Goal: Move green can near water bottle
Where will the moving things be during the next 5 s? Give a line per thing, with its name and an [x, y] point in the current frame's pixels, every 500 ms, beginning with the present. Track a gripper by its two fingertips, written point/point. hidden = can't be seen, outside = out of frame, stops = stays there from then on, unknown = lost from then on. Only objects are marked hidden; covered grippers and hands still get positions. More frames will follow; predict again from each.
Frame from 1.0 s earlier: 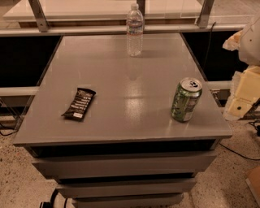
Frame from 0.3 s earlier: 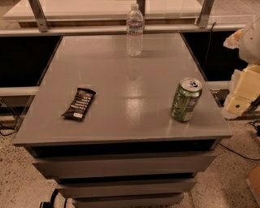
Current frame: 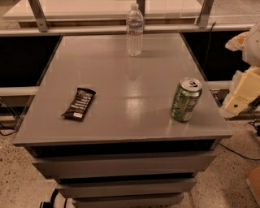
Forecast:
green soda can: [186, 100] [186, 100] [186, 100] [186, 100] [186, 100] [186, 99] [186, 95] [185, 75] [181, 50] [166, 31] [161, 27]
white robot gripper with yellow fingers: [223, 113]/[227, 46] [214, 115]/[220, 56] [206, 120]/[212, 69] [197, 122]/[203, 73] [187, 125]/[193, 77] [177, 112]/[183, 78] [173, 98]/[177, 76] [172, 75]/[176, 57] [168, 47]/[173, 30] [154, 26]/[159, 13] [148, 21]/[155, 8]

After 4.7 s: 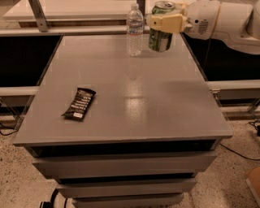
green soda can: [162, 26] [161, 27] [162, 27] [165, 24] [167, 25] [167, 28] [165, 33] [160, 38] [157, 41] [155, 43] [154, 46]
white robot gripper with yellow fingers: [149, 20]/[155, 8] [147, 21]/[154, 8] [148, 22]/[157, 9] [153, 20]/[162, 7] [155, 21]/[163, 9] [156, 24]/[163, 13] [153, 29]/[161, 18] [150, 35]/[157, 24] [146, 37]/[154, 27] [141, 41]/[156, 26] [140, 50]/[167, 25]

